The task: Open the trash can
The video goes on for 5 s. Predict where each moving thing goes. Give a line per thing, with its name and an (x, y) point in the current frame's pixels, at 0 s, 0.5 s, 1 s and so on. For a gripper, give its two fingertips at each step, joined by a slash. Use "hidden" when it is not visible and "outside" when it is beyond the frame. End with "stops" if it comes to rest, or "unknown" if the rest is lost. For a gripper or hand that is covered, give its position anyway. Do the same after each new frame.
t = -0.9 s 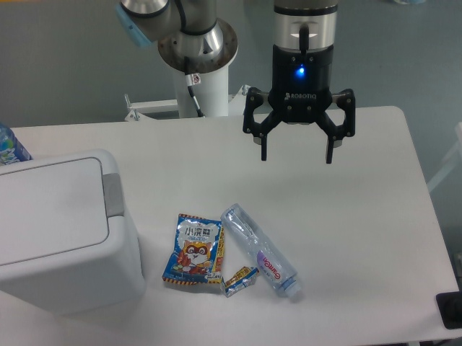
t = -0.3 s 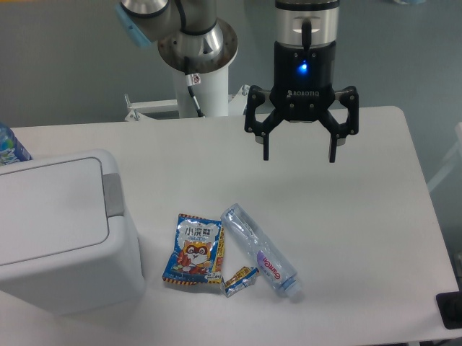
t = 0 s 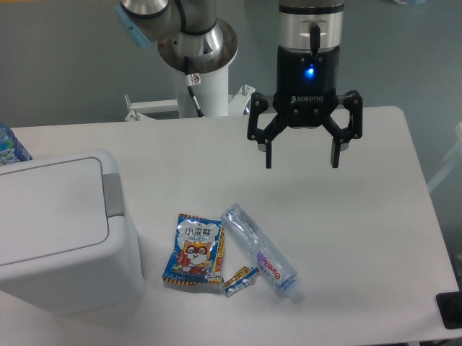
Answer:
gripper: (331, 166)/(271, 167) (294, 179)/(234, 176) (266, 191)/(207, 188) (224, 205)/(168, 201) (195, 202)/(138, 195) (187, 202)/(131, 196) (178, 204)/(124, 198) (173, 207)/(119, 200) (169, 210)/(115, 203) stops

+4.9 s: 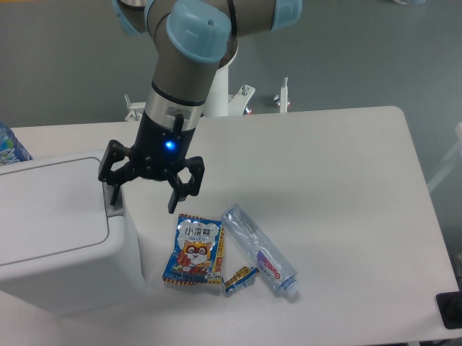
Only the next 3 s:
gripper: (169, 210)/(116, 202) (169, 209)/(115, 201) (169, 208)/(116, 201) (169, 208)/(116, 200) (169, 208)/(117, 201) (184, 210)/(127, 202) (255, 199)/(192, 197)

